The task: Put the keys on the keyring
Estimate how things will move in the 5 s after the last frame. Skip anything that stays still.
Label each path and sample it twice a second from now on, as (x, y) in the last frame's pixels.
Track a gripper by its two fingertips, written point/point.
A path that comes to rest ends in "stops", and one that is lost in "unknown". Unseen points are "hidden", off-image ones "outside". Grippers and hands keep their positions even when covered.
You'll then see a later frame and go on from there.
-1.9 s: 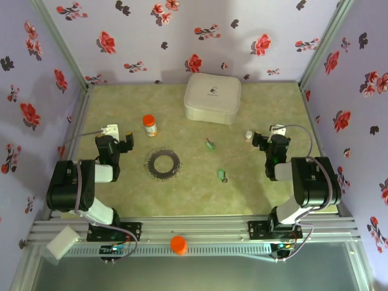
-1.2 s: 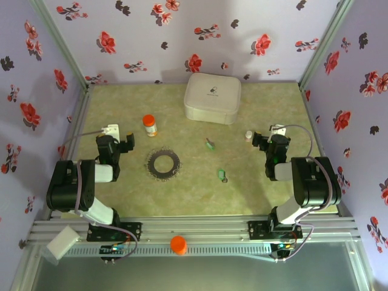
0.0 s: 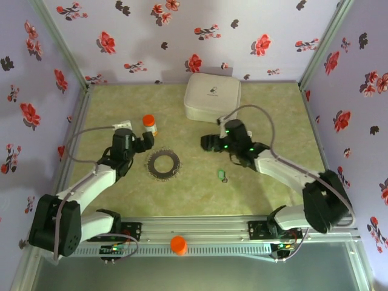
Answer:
metal disc with keyrings: (163, 164) (163, 164) (163, 164) (172, 162) (182, 160) (191, 158) (193, 165) (195, 173) (188, 163) (180, 162) (179, 174)
robot's left gripper: (128, 139)/(148, 134) (136, 164)/(155, 157) (135, 168)/(153, 159) (133, 167)/(151, 158) (134, 145)/(154, 143) (168, 140)/(174, 146) (186, 160)/(187, 165) (188, 166)/(188, 166) (184, 164)/(184, 164) (176, 147)/(176, 147) (175, 161)/(175, 161)
robot's right gripper: (204, 139)/(219, 137) (183, 162)/(191, 161) (180, 164)/(183, 164) (181, 165)/(181, 165) (188, 155)/(188, 155) (191, 149)/(191, 149) (189, 162)/(189, 161) (189, 167)/(190, 160) (196, 168)/(197, 162) (177, 174)/(178, 168) (179, 165)/(182, 160)

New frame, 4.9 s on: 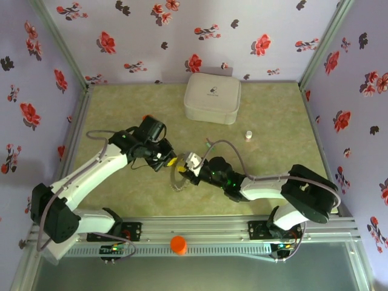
metal disc with keyrings: (181, 173) (173, 176) (169, 171) (173, 174) (175, 175) (173, 172) (174, 172) (182, 176) (189, 181) (189, 183) (187, 184)
robot's left gripper: (175, 160)/(175, 160) (174, 166)/(174, 166) (174, 167)/(174, 166) (174, 166)/(174, 166) (175, 166)/(175, 165) (175, 166)/(175, 166) (170, 167)/(176, 157) (149, 139)/(158, 139) (179, 172)/(179, 172) (184, 179)/(184, 183) (186, 176)/(186, 183)
robot's right gripper: (178, 166)/(181, 161) (177, 164)/(180, 158) (179, 173)/(181, 166) (180, 171)/(185, 161) (180, 175)/(182, 170) (175, 168)/(177, 163) (175, 164)/(175, 164) (186, 165)/(186, 165) (190, 173)/(190, 173) (190, 174)/(190, 173) (188, 177)/(188, 177)

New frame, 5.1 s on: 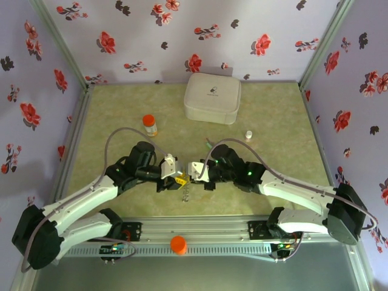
metal disc with keyrings: (186, 184) (189, 187) (192, 182) (190, 185) (190, 185) (191, 185) (186, 177) stops
robot's left gripper: (186, 177)/(187, 183) (188, 180)/(188, 180) (189, 176)/(189, 177) (189, 176)/(189, 176) (191, 179)/(191, 179) (189, 176)/(189, 176) (185, 167)/(185, 167) stops
robot's right gripper: (188, 178)/(188, 177) (192, 180)/(192, 172) (192, 178)/(193, 173) (192, 176)/(192, 176) (194, 179)/(194, 179) (197, 178)/(200, 167) (212, 154)/(222, 151) (219, 173)/(229, 171) (222, 179)/(228, 178) (224, 179)/(224, 179) (223, 178)/(223, 178)

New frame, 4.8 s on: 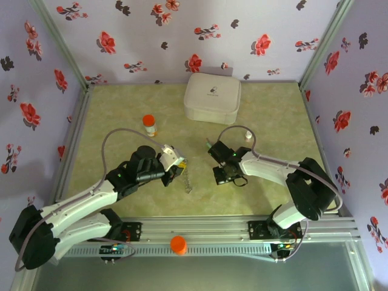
key with green tag: (222, 176) hidden hidden hidden hidden hidden (208, 164) (202, 171) (196, 172) (194, 170) (209, 178)
robot's left gripper: (185, 165)/(186, 166) (185, 166)/(186, 166) (185, 166)/(186, 166) (185, 166)/(186, 166) (185, 166)/(186, 166) (185, 166)/(186, 166) (186, 165)/(186, 165) (187, 167)/(187, 167) (191, 170)/(191, 170) (191, 172)/(191, 172) (186, 165)/(186, 166)
robot's right gripper: (223, 178)/(223, 178) (222, 178)/(222, 178) (219, 177)/(222, 176) (219, 176)/(222, 175) (220, 175)/(221, 175) (221, 172)/(221, 172) (217, 163)/(217, 163) (203, 170)/(203, 170) (196, 171)/(196, 171) (193, 168)/(194, 168) (212, 171)/(212, 171)

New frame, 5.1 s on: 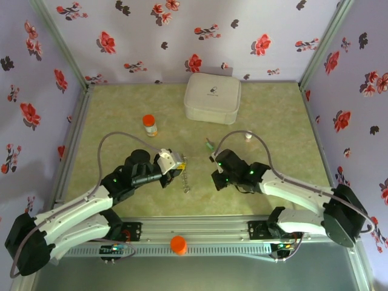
key with green tag: (213, 180) (215, 182) (209, 179) (209, 179) (210, 178) (209, 178) (209, 178) hidden hidden (187, 173) (187, 172)
robot's right gripper: (215, 176)/(215, 176) (217, 175)/(217, 175) (212, 172)/(212, 172) (208, 172)/(212, 171) (210, 172)/(212, 171) (211, 172)/(213, 171) (211, 169)/(211, 169) (203, 170)/(203, 170) (195, 175)/(195, 174) (191, 172)/(191, 172) (188, 170)/(189, 170)

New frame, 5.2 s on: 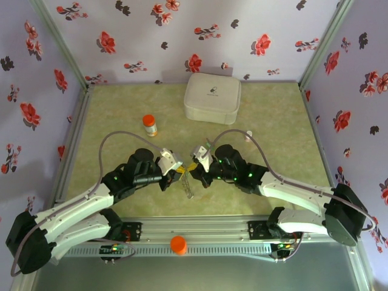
metal disc with keyrings: (186, 181) (186, 179) (186, 177) (187, 174) (189, 172) (190, 175) (192, 179) (194, 182) stops
key with green tag: (187, 172) (187, 170) (187, 168) (188, 168) (189, 168) (190, 170) (192, 172) (193, 174) stops
robot's left gripper: (184, 171)/(185, 171) (184, 170)/(185, 170) (184, 168)/(185, 168) (184, 165)/(185, 166) (187, 162)/(187, 162) (189, 168)/(189, 168) (192, 172)/(192, 172) (192, 171)/(193, 176) (193, 173)/(194, 176) stops
robot's right gripper: (189, 169)/(189, 169) (189, 167)/(190, 166) (190, 164)/(190, 164) (189, 164)/(189, 164) (192, 166)/(197, 163) (196, 172)/(200, 163) (194, 174)/(195, 170) (196, 175)/(196, 175) (196, 173)/(196, 173) (200, 172)/(202, 164) (199, 177)/(201, 171)

